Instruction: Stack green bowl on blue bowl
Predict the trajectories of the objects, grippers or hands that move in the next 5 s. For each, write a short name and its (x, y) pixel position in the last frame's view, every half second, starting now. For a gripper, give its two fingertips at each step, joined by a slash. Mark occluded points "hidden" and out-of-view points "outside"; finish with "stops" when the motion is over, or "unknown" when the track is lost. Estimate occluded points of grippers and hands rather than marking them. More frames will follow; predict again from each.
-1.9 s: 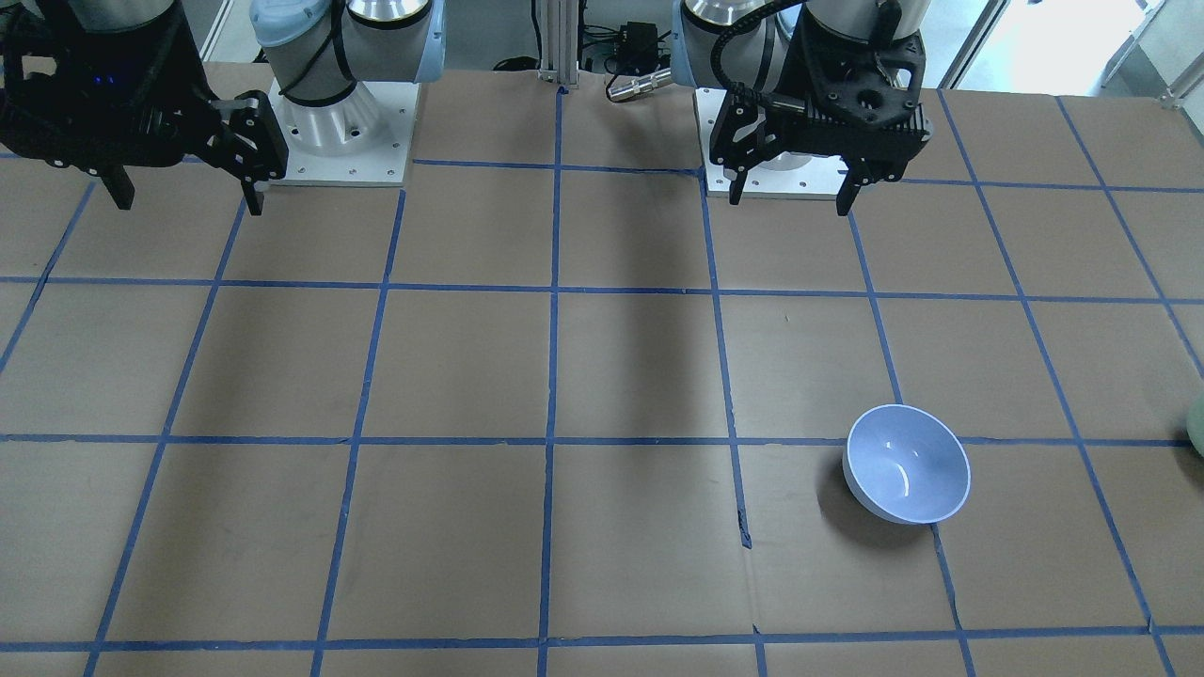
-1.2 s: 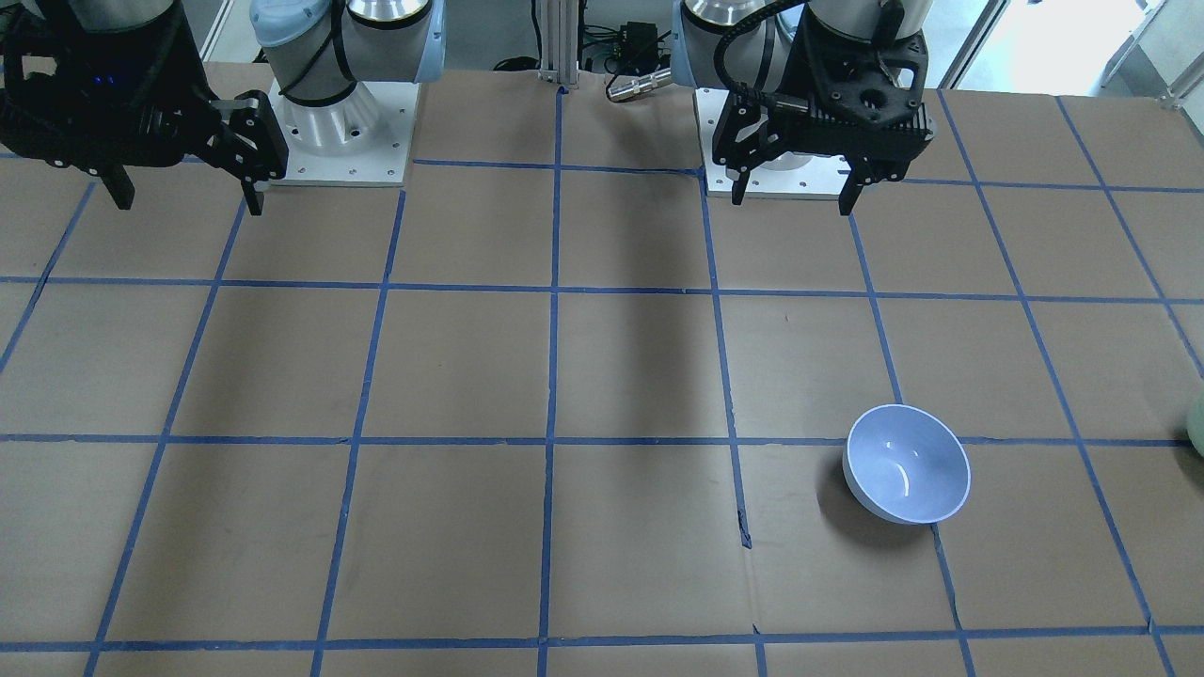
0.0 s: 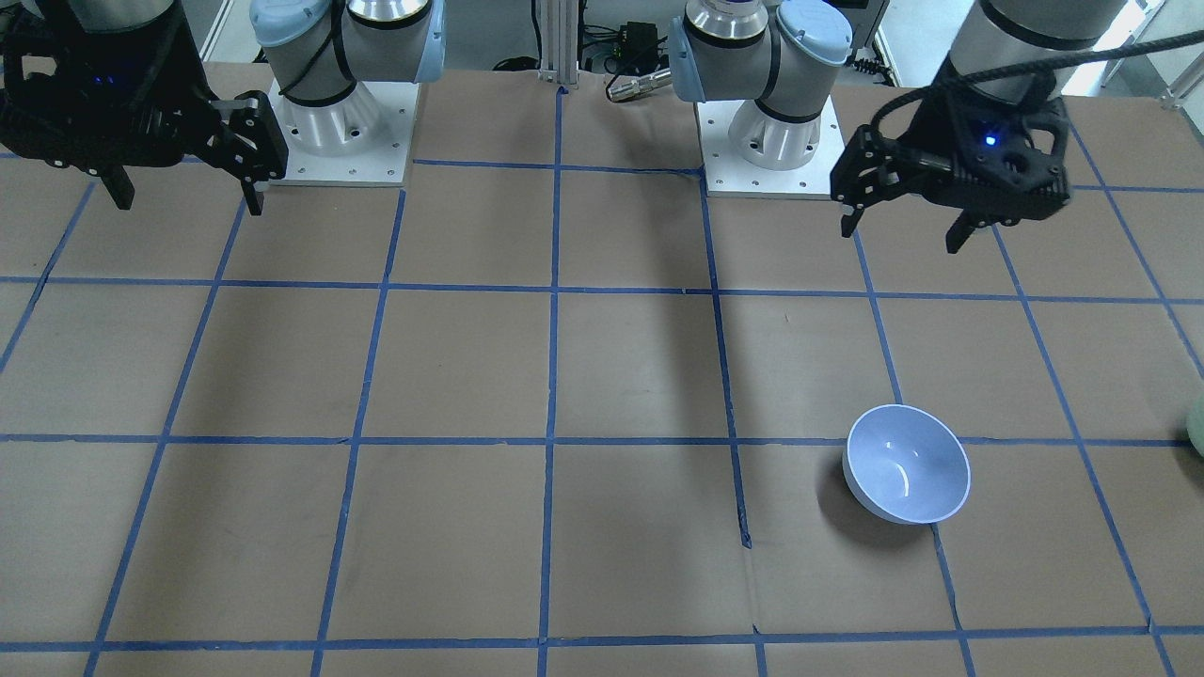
robot's left gripper: (942, 246)/(847, 232) (1027, 265)/(940, 242) (1122, 275)/(1045, 242) (1191, 296)/(1119, 257) outside/(1173, 287) outside outside outside outside outside/(1198, 350) outside

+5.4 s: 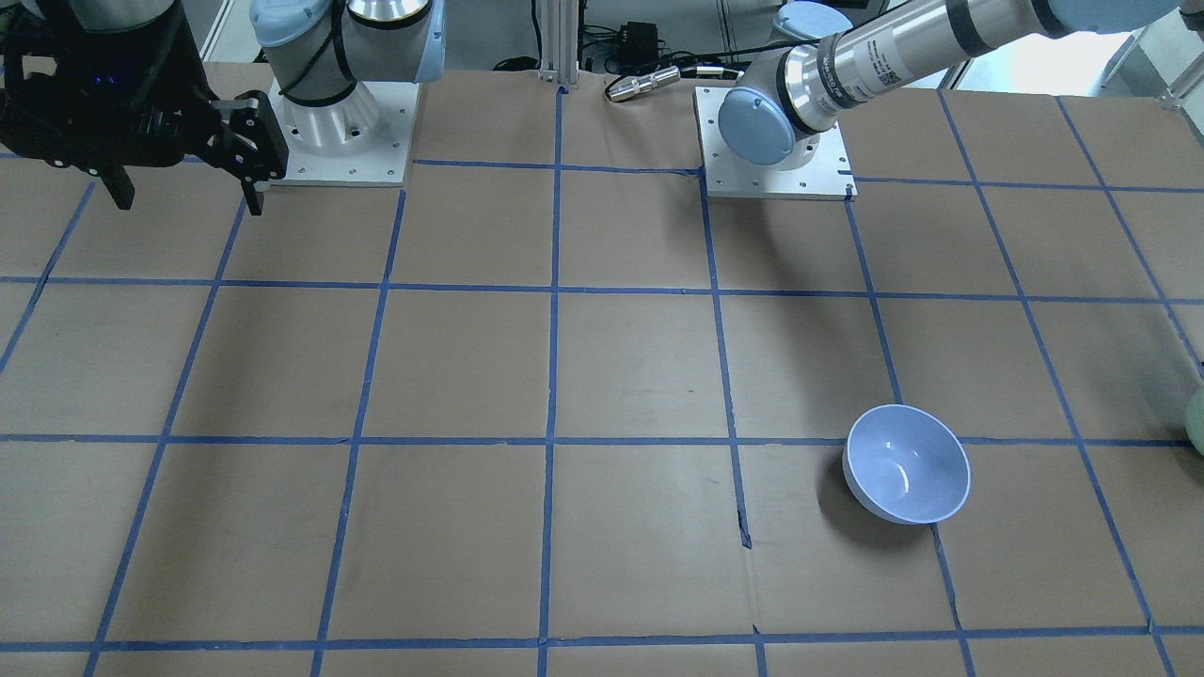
green bowl: (1202, 427) (1202, 424) (1202, 422) hidden hidden hidden (1142, 431) (1055, 425) (968, 419) (937, 429) (925, 444)
robot's left gripper: outside outside outside outside outside outside (1122, 377)/(1121, 373) (996, 353)/(995, 349) (932, 365)/(931, 362) (922, 387)/(921, 384) (917, 395)/(916, 392)

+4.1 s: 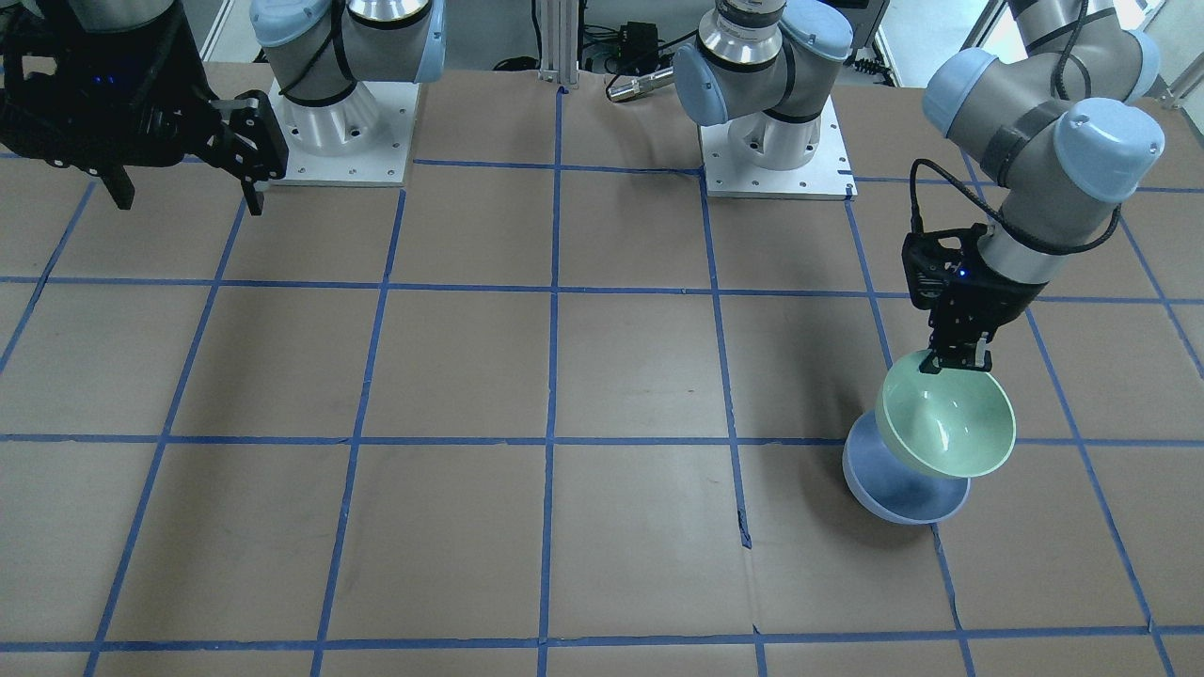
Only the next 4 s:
green bowl: (946, 418) (934, 433) (922, 448) (912, 459) stops
robot's left gripper: (926, 371)/(925, 368) (921, 390)/(920, 387) (916, 396)/(915, 392) (932, 416)/(915, 369) (938, 400)/(903, 334) (895, 336)/(841, 268) (884, 296)/(807, 244) (881, 267)/(791, 239) (840, 235)/(750, 221)

